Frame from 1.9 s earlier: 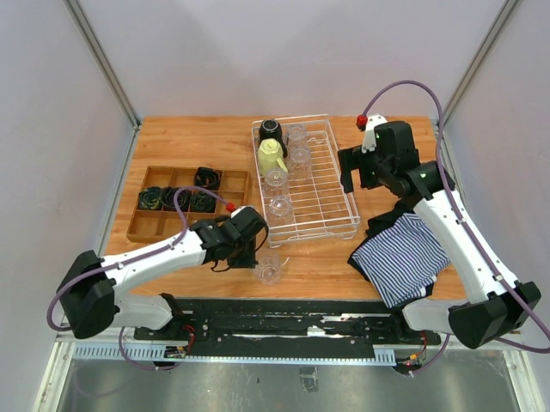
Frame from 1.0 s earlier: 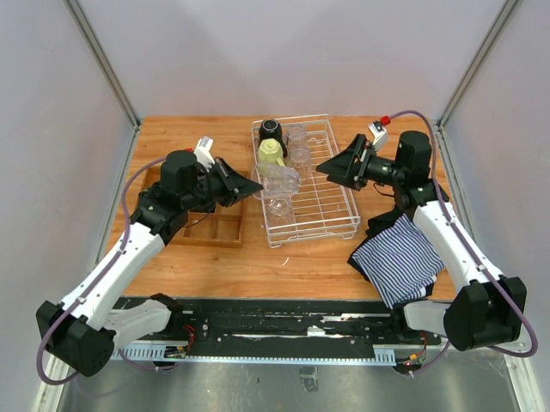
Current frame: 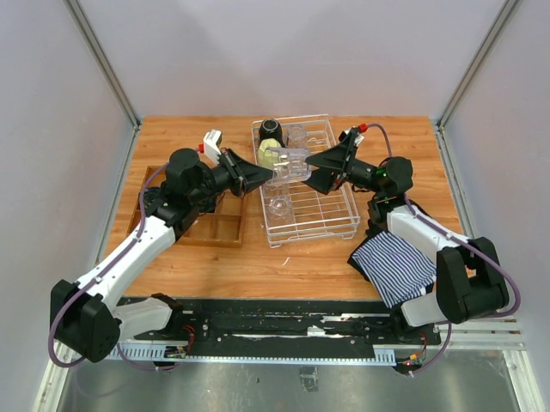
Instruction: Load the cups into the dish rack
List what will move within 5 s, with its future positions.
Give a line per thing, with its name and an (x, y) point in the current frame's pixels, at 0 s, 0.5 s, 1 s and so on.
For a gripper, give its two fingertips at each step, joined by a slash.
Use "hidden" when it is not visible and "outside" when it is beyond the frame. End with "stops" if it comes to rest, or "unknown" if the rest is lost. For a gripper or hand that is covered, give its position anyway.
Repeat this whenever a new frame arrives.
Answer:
clear glass cup: (290, 166) (288, 166) (283, 167) (288, 167) (304, 174) (314, 176) (313, 182) (312, 186) (311, 185) (307, 185) (304, 183)
robot's left gripper: (275, 173)/(275, 173) (275, 174)/(275, 174) (268, 186)/(273, 174) (232, 186)/(243, 170) (223, 193)/(237, 178) (219, 190)/(234, 177) (217, 189)/(232, 175) (213, 188)/(228, 174) (211, 187)/(226, 173) stops
robot's right gripper: (305, 159)/(297, 176) (300, 160)/(294, 172) (295, 160)/(290, 172) (299, 158)/(303, 168) (306, 166)/(318, 171) (317, 166)/(333, 167) (309, 175)/(327, 170) (304, 186)/(322, 177) (304, 187)/(321, 177) (298, 187)/(315, 177) (294, 189)/(315, 175)

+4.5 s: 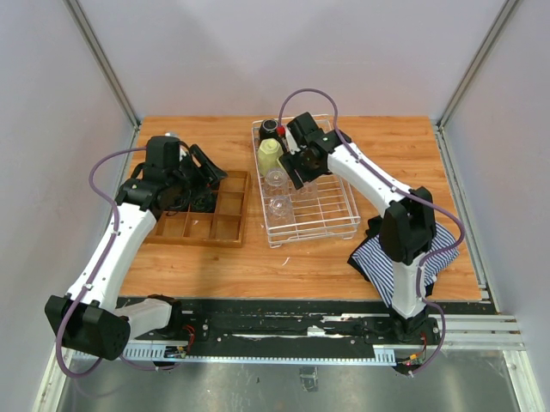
wooden compartment tray with dark coiled items: (189, 206) (189, 206) (189, 206) (189, 206) (190, 204) (190, 193) (186, 160) (185, 149) stops
robot's left gripper: (210, 188)/(226, 174) (208, 190)/(224, 177) (199, 210)/(213, 200) (184, 231)/(204, 222) (178, 226)/(197, 220) (186, 218)/(204, 213) (179, 171)/(196, 167) (172, 172)/(190, 165) (167, 178)/(192, 164) (181, 207)/(206, 197) (173, 216)/(199, 213)
robot's right gripper: (298, 186)/(315, 176) (293, 189)/(315, 174) (291, 171)/(318, 156) (308, 176)/(337, 162) (323, 192)/(352, 180) (338, 199)/(367, 190) (341, 202)/(370, 195) (338, 197)/(367, 190) (349, 201)/(380, 195) (364, 224)/(395, 224) (365, 224)/(397, 222)

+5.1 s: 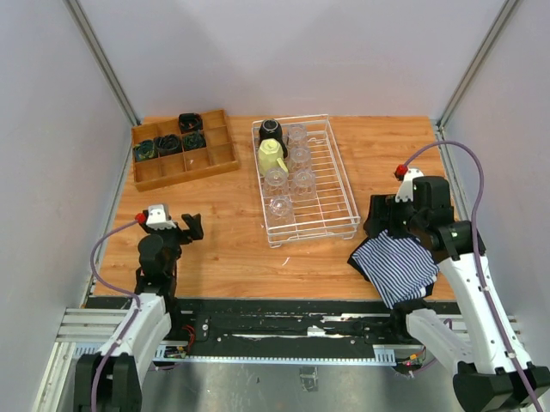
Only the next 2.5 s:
robot's left gripper: (171, 216)/(198, 213) (166, 203)/(195, 201) (171, 199)/(199, 198) stops
robot's right gripper: (366, 226)/(397, 223) (370, 228)/(402, 225) (376, 222)/(408, 219) (379, 217)/(409, 217) (375, 214)/(404, 212) (376, 209)/(405, 207)

